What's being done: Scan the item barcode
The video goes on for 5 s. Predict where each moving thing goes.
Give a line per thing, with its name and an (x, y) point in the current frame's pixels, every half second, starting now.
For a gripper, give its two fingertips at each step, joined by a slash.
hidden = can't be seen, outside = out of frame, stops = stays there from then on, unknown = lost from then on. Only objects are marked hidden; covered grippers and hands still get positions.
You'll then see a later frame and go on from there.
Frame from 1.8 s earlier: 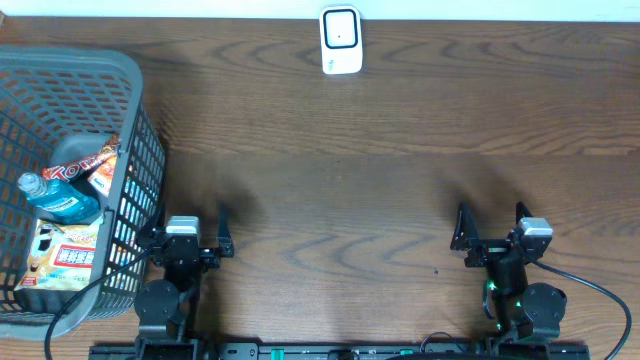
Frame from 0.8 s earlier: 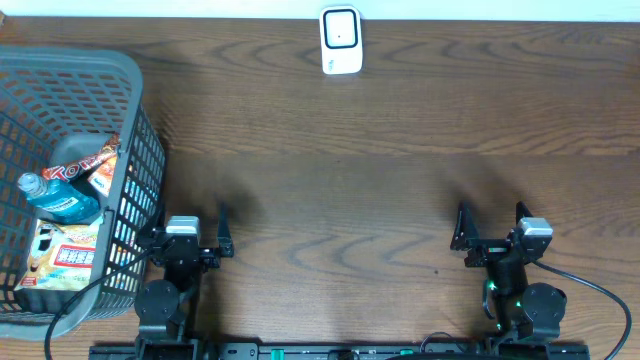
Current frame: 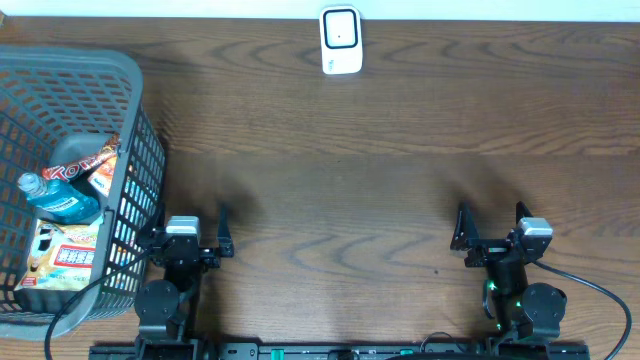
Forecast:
robot's left gripper: (164, 204)/(220, 205) (164, 204)/(220, 205) (164, 204)/(220, 205) (165, 204)/(220, 205) (226, 198)/(272, 229) (218, 180)/(267, 220) (241, 123)/(280, 171) (147, 37)/(180, 52) (31, 62)/(29, 20) outside (16, 196)/(31, 137)

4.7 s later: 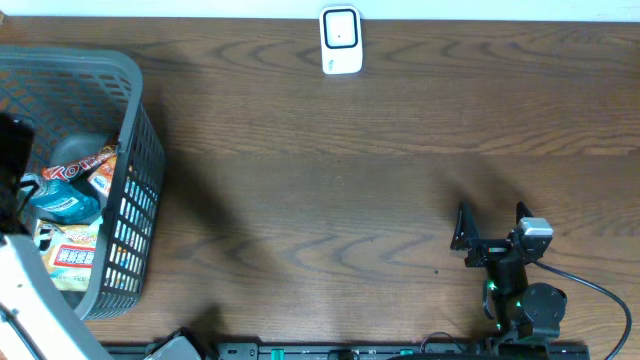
blue mouthwash bottle: (59, 197) (59, 197) (59, 197) (59, 197) (47, 184) (38, 128) (136, 140) (234, 152) (313, 161) stops
robot's left gripper: outside/(7, 120) (28, 219)/(36, 161) (36, 213)/(41, 161) (41, 199)/(42, 183) (22, 191)/(23, 173) (12, 153)/(6, 130) (190, 114)/(197, 95) (300, 148)/(316, 141) (304, 144)/(321, 148) (308, 144)/(323, 151) (298, 138)/(339, 159)

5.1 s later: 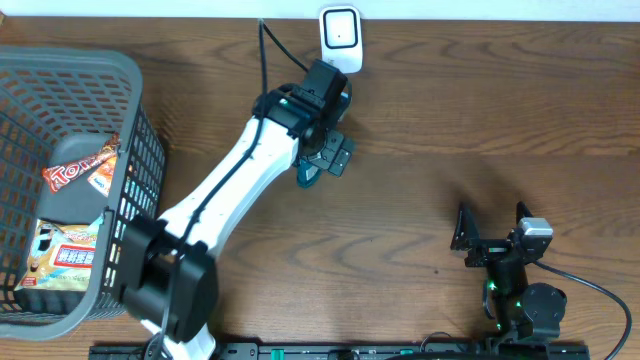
light teal wipes pack: (105, 229) (105, 229) (105, 229) (105, 229) (105, 229) (100, 222) (76, 187) (52, 152) (97, 118) (276, 129) (355, 152)
robot's left gripper: (297, 134)/(340, 156) (190, 85)/(257, 90) outside/(11, 154) (63, 240)/(80, 202) (93, 250)/(107, 215) (113, 228)/(117, 219) (104, 218)/(106, 216) (48, 182)/(49, 179) (83, 140)/(84, 138) (258, 125)/(260, 124) (358, 169)/(360, 168)

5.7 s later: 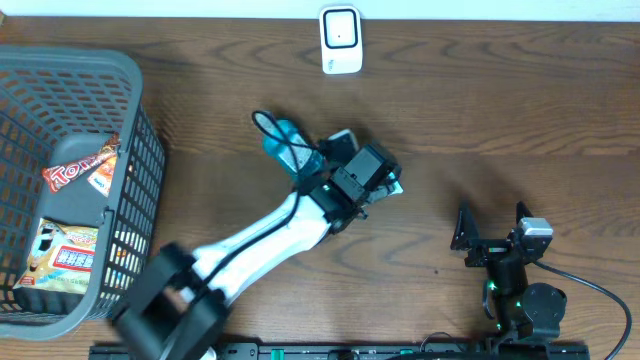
blue mouthwash bottle: (289, 146) (272, 153) stops
yellow snack bag: (66, 258) (66, 258) (66, 258) (66, 258) (66, 258) (66, 258) (48, 223) (64, 144) (234, 80) (378, 101) (414, 141)
robot's left gripper: (353, 183)/(384, 169) (336, 154)/(379, 147) (66, 142)/(113, 93) (19, 250)/(35, 194) (63, 282)/(79, 237) (81, 275)/(84, 262) (70, 233)/(70, 229) (12, 133)/(14, 128) (256, 71)/(260, 69) (401, 101)/(405, 100) (415, 140)/(420, 139)

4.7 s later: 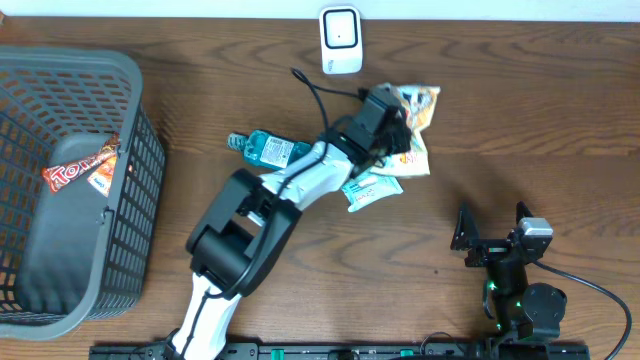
yellow snack bag: (405, 131) (420, 147) (423, 148) (425, 149) stops
small orange tissue pack: (106, 174) (106, 174) (106, 174) (106, 174) (106, 174) (106, 174) (106, 174) (106, 176) (100, 170) (53, 125) (192, 109)
robot's left gripper: (405, 132)/(410, 131) (409, 142)/(426, 140) (357, 92)/(406, 94) (114, 78)/(179, 54) (25, 173)/(55, 121) (91, 200)/(111, 158) (89, 200)/(107, 166) (94, 195)/(106, 173) (100, 185)/(101, 183) (26, 142)/(27, 139) (178, 100)/(180, 99)

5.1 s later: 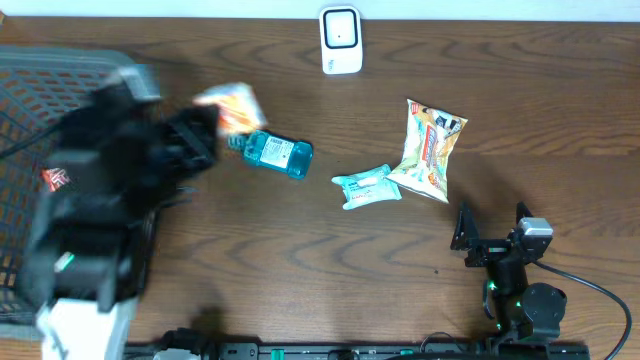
small orange tissue pack: (230, 109) (308, 150) (315, 157) (322, 164) (327, 169) stops
red candy bar: (82, 166) (82, 166) (82, 166) (82, 166) (82, 166) (82, 166) (82, 166) hidden hidden (55, 157) (172, 147)
robot's left gripper: (218, 111)/(221, 110) (295, 146)/(297, 145) (316, 168)/(319, 166) (290, 132)/(337, 114) (54, 139)/(96, 85) (34, 180)/(47, 124) (70, 191)/(77, 146) (80, 190)/(84, 161) (87, 197)/(88, 195) (22, 169)/(22, 167) (158, 134)/(159, 132)

